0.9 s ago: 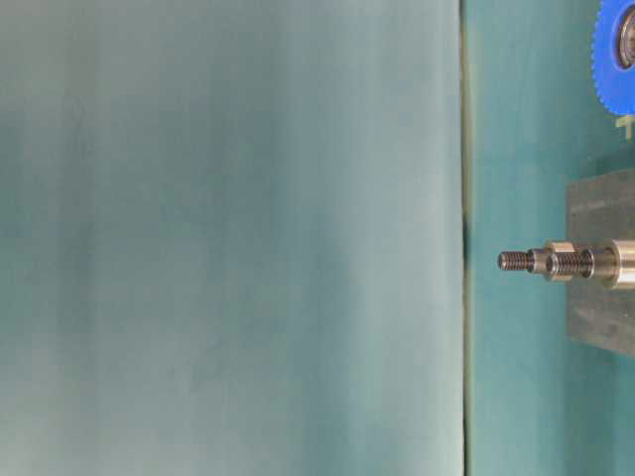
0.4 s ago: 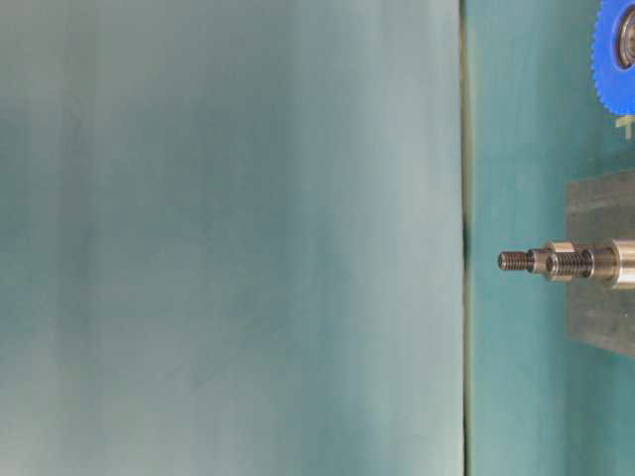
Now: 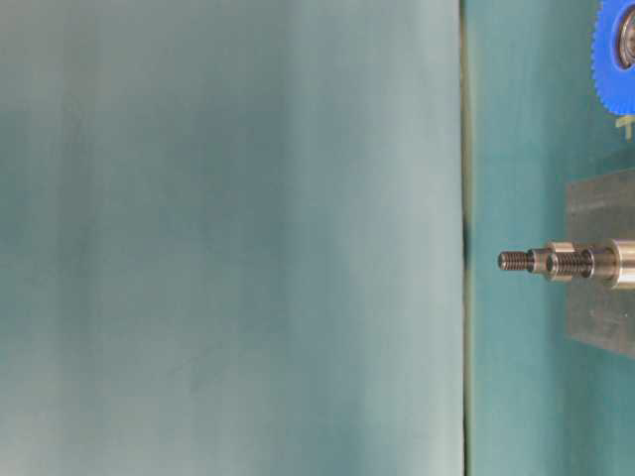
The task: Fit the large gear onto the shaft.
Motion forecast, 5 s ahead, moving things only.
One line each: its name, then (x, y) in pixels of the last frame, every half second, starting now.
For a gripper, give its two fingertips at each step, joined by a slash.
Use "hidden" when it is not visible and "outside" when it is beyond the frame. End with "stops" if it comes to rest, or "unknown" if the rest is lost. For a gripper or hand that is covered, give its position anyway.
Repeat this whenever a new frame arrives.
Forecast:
large blue gear: (627, 42) (627, 42) (627, 42) (627, 42) (626, 35) (557, 85) (490, 189) (483, 251) (493, 262) (502, 262) (521, 261)
black robot gripper: outside (482, 28)/(484, 18) (576, 40)/(577, 30) (626, 44)/(626, 28) (632, 37)/(631, 18) (547, 85)/(544, 70) (472, 189)/(469, 175) (470, 251)/(467, 235) (480, 262)/(477, 246) (489, 262)/(486, 246) (498, 265)/(493, 245)

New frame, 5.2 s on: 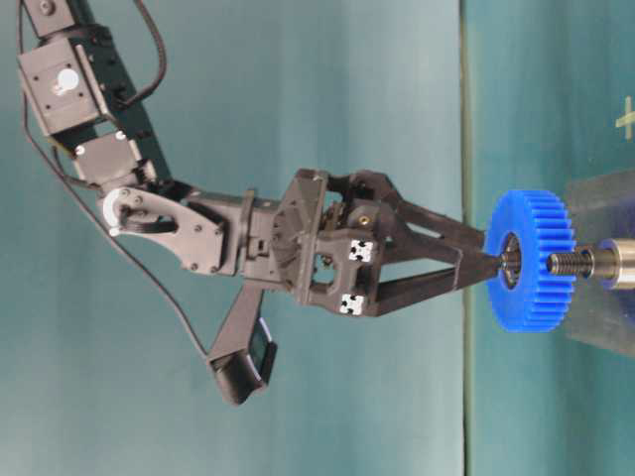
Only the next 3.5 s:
black robot gripper: (501, 267)/(496, 244) (524, 275)/(516, 256) (491, 267)/(478, 243) (433, 206)/(426, 187) (380, 141)/(383, 130) (354, 74)/(361, 62) outside outside

